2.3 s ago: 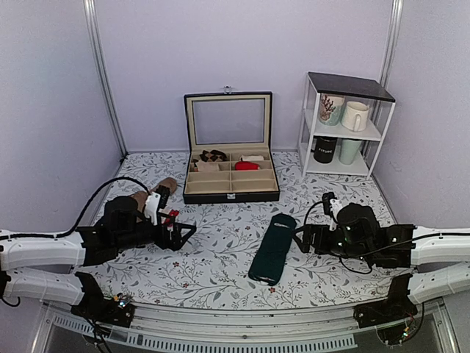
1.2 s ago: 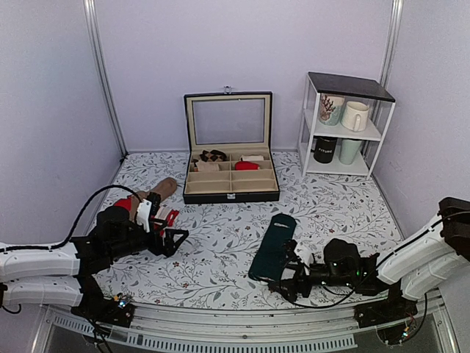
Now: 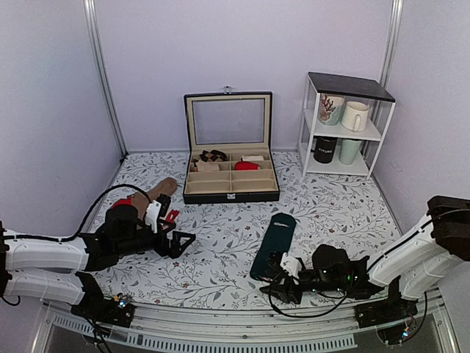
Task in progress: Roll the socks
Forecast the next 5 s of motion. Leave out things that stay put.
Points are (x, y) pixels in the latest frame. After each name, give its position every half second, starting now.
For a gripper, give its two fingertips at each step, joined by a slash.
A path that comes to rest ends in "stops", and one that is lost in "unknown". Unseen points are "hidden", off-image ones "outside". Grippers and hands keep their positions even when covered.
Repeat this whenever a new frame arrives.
dark green sock pair: (273, 249) (274, 249) (274, 250) (271, 254) (270, 257) (269, 257) stops
robot's left gripper: (175, 226)/(195, 237) (180, 225)/(198, 238) (181, 224)/(200, 237) (196, 232)/(208, 251) (219, 268)/(219, 284) (241, 295)/(240, 299) (241, 287)/(234, 312) (245, 269)/(240, 300) (256, 281)/(252, 299) (254, 284)/(252, 295) (252, 289)/(252, 290)
robot's right gripper: (260, 289)/(265, 273) (263, 291)/(269, 271) (267, 288)/(272, 277) (264, 286)/(265, 284) (262, 290)/(263, 289) stops

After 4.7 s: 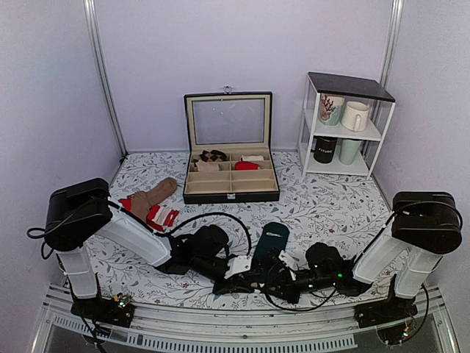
dark green sock pair: (268, 257) (263, 258) (256, 261) (254, 262) (254, 262) (254, 262) (254, 262) (254, 263) (254, 264) (254, 266) (252, 268)
robot's left gripper: (253, 285)/(252, 292) (250, 291)/(250, 291) (246, 294)/(246, 295) (246, 295)/(246, 295) (246, 294)/(246, 294) (246, 294)/(246, 294) (240, 287)/(241, 292) (241, 290)/(240, 305) (242, 287)/(242, 303) (244, 295)/(244, 295) (246, 297)/(246, 297)
robot's right gripper: (263, 290)/(264, 288) (263, 291)/(266, 285) (270, 287)/(273, 273) (263, 299)/(265, 284) (260, 297)/(262, 282) (257, 296)/(258, 289) (255, 295)/(256, 292) (254, 297)/(254, 295) (253, 299)/(254, 297) (254, 300)/(254, 297) (267, 288)/(270, 275)

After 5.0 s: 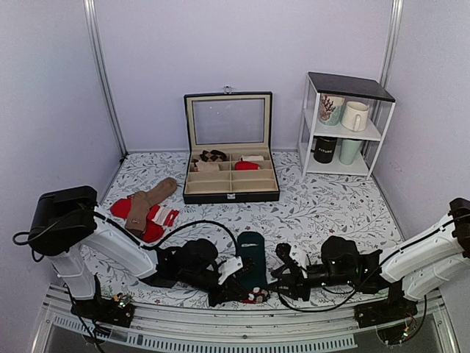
robot's left gripper: (246, 297)/(246, 297) (246, 297)/(246, 297) (245, 296)/(246, 297) (238, 291)/(239, 300) (239, 300)/(239, 311) (239, 286)/(241, 319) (238, 292)/(240, 314) (238, 288)/(240, 312) (240, 294)/(241, 311) stops
robot's right gripper: (267, 286)/(271, 274) (258, 299)/(262, 284) (257, 300)/(258, 294) (258, 302)/(259, 299) (255, 303)/(256, 301) stops

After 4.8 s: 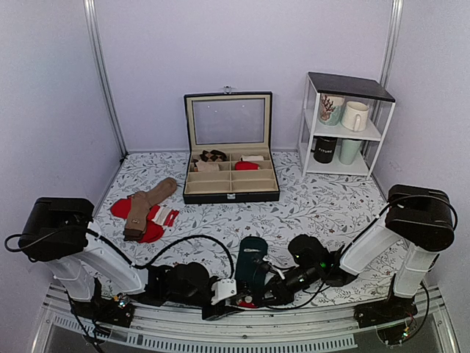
robot's left gripper: (241, 296)/(242, 310) (243, 302)/(244, 304) (242, 301)/(243, 302) (243, 301)/(243, 302) (243, 301)/(243, 302) (243, 301)/(244, 302) (237, 287)/(238, 296) (238, 292)/(239, 304) (240, 294)/(241, 305) (242, 298)/(242, 300) (244, 299)/(244, 299)
robot's right gripper: (256, 304)/(257, 303) (256, 305)/(257, 303) (267, 286)/(271, 274) (261, 305)/(262, 288) (255, 309)/(256, 292) (255, 302)/(255, 298) (253, 300)/(254, 299) (253, 299)/(253, 298) (255, 300)/(255, 299) (255, 301)/(256, 300) (260, 288)/(264, 281)

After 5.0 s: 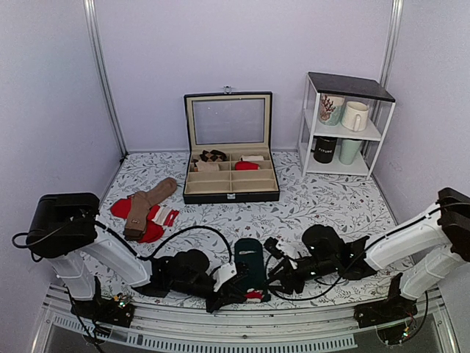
dark green sock pair: (250, 271) (250, 270) (249, 270) (247, 272) (244, 273) stops
robot's left gripper: (244, 298)/(244, 299) (242, 298)/(243, 298) (242, 298)/(242, 299) (235, 295)/(235, 297) (226, 279)/(231, 305) (214, 260)/(225, 293) (234, 289)/(236, 312) (227, 282)/(232, 309) (229, 288)/(233, 307) (233, 298)/(233, 298) (231, 297)/(231, 298)
robot's right gripper: (263, 286)/(268, 277) (258, 306)/(260, 288) (256, 303)/(257, 294) (251, 300)/(252, 297) (253, 295)/(254, 294) (250, 296)/(251, 294) (250, 296)/(250, 295) (250, 296)/(250, 295) (250, 296)/(250, 295) (250, 297)/(250, 296) (255, 289)/(259, 280)

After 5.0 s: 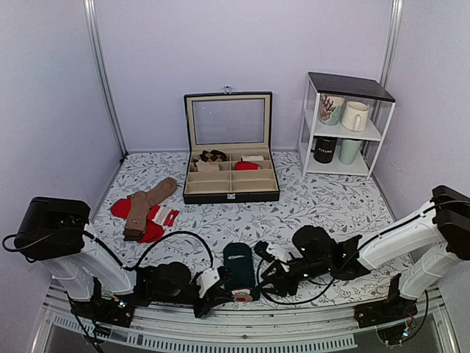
robot's left gripper: (231, 297)/(231, 298) (231, 298)/(231, 298) (231, 298)/(231, 299) (222, 285)/(231, 311) (223, 286)/(229, 315) (230, 285)/(235, 310) (231, 293)/(234, 306) (227, 295)/(230, 307) (231, 301)/(232, 302) stops
robot's right gripper: (257, 289)/(261, 278) (248, 308)/(249, 289) (246, 302)/(247, 289) (244, 298)/(245, 296) (245, 297)/(246, 295) (244, 299)/(244, 298) (244, 299)/(244, 298) (244, 300)/(245, 298) (245, 298)/(247, 293) (249, 307)/(250, 284) (247, 301)/(248, 284)

